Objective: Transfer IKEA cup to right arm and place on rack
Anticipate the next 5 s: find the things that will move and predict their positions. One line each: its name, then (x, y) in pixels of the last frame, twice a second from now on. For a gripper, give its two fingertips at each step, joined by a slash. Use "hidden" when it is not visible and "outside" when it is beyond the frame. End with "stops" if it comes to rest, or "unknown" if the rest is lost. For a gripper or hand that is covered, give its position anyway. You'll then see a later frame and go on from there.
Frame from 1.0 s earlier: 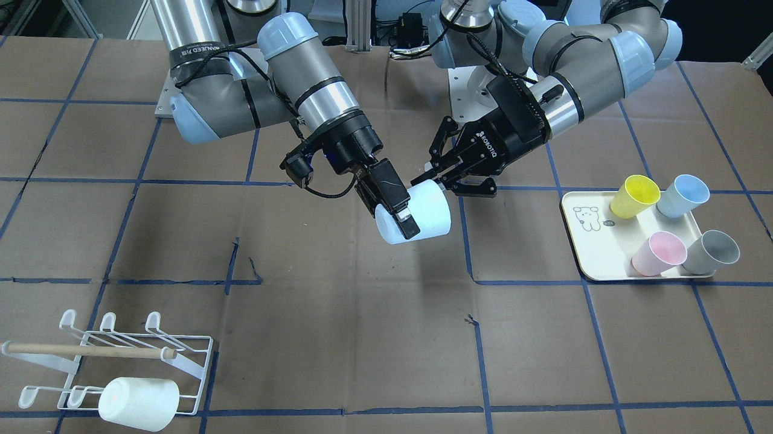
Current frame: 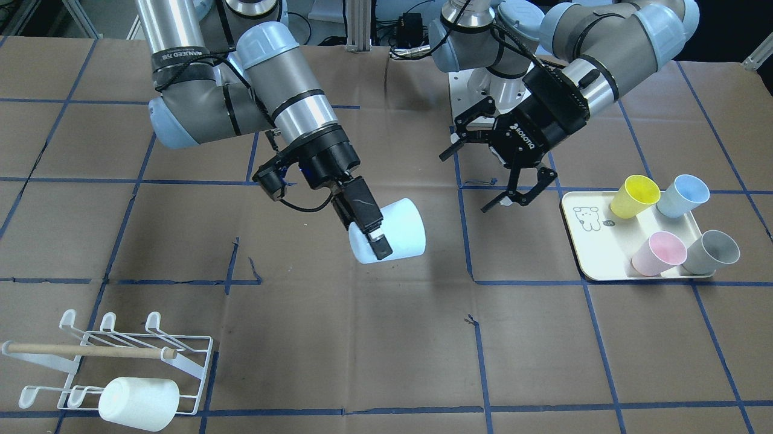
pale blue cup: (389, 231) (283, 271) (178, 311) (81, 348) (57, 372) (34, 396) (29, 405) (45, 400) (50, 399) stops
robot's left gripper: (478, 209)/(441, 161) (539, 175)/(493, 140) (590, 180)/(538, 153) (649, 207)/(590, 190) (627, 214)/(563, 209) (572, 182)/(513, 179) (564, 179)/(506, 176) stops
robot's right gripper: (386, 254)/(377, 255) (299, 293)/(285, 298) (202, 326)/(171, 335) (94, 373)/(44, 381) outside outside (16, 428)/outside (25, 420)/outside (27, 416)/outside (11, 402)/outside (41, 351)/outside

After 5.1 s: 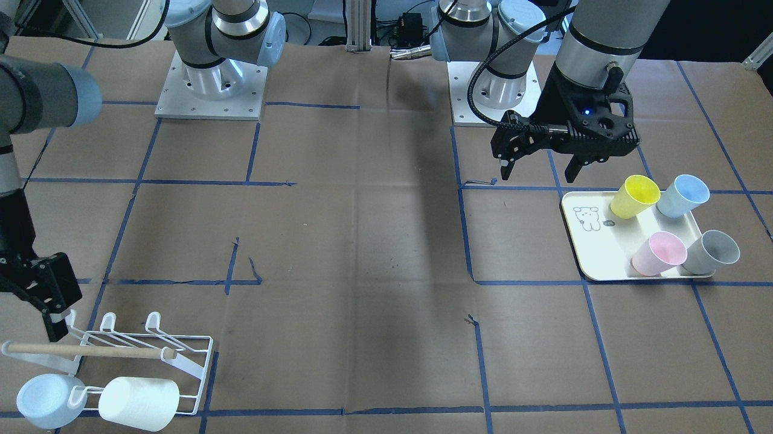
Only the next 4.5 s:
robot's right gripper: (54, 342)/outside (156, 266)/(92, 267) (215, 178)/(155, 181) (209, 141)/(150, 137) (224, 160)/(164, 158) stops

